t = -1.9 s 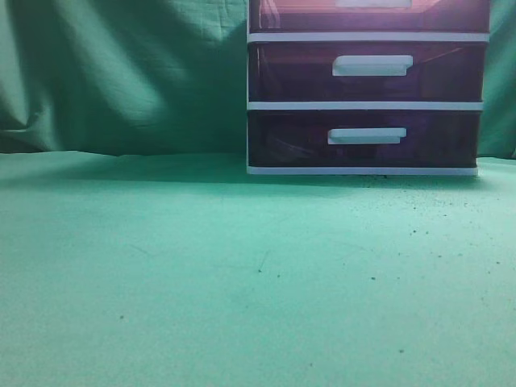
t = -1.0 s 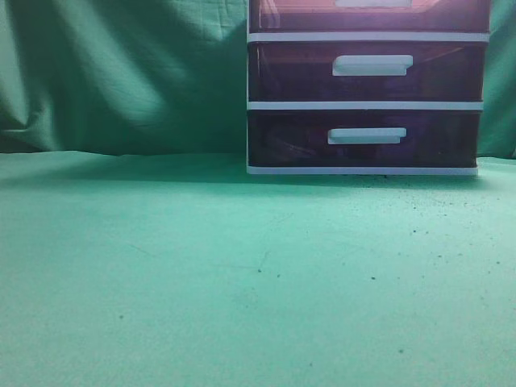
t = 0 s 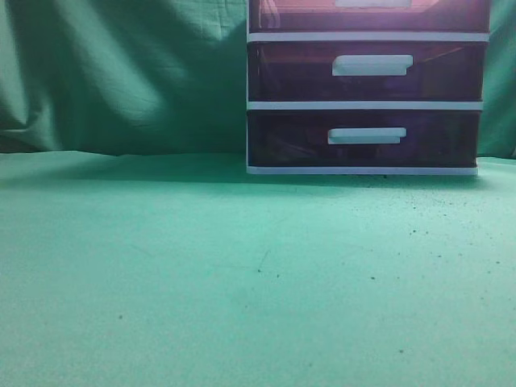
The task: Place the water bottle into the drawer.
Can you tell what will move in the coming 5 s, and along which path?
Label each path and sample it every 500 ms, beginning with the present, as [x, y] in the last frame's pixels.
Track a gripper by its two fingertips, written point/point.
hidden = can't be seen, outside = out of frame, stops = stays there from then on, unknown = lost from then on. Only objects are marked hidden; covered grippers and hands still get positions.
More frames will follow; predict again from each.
black robot gripper: outside outside outside outside outside outside outside outside outside [423, 17]/[437, 20] [416, 26]/[431, 28]

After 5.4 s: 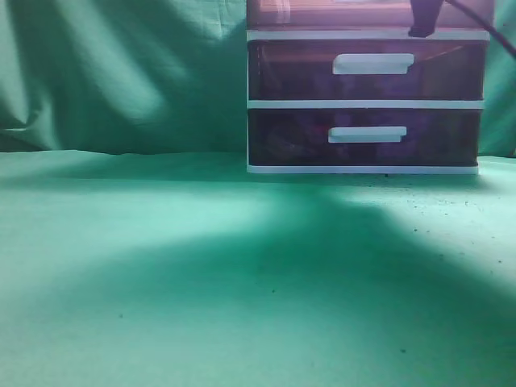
clear water bottle: hidden hidden hidden hidden [284, 7] [294, 7] [307, 7] [320, 7] [330, 8] [394, 9] [408, 5]
translucent purple drawer with white handle: [370, 14] [382, 13] stops

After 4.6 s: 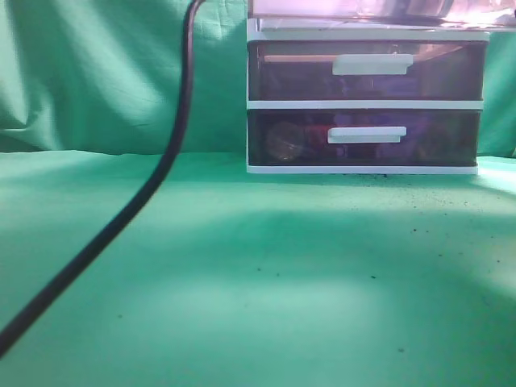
clear water bottle: [419, 9] [403, 4] [377, 8] [362, 13] [359, 14] [357, 15] stops
translucent purple drawer with white handle: [382, 13] [382, 13] [375, 13] [372, 13] stops
black robot gripper: outside outside [420, 11]/[435, 12] [419, 22]/[434, 23] [415, 15]/[430, 17] outside outside outside outside outside outside

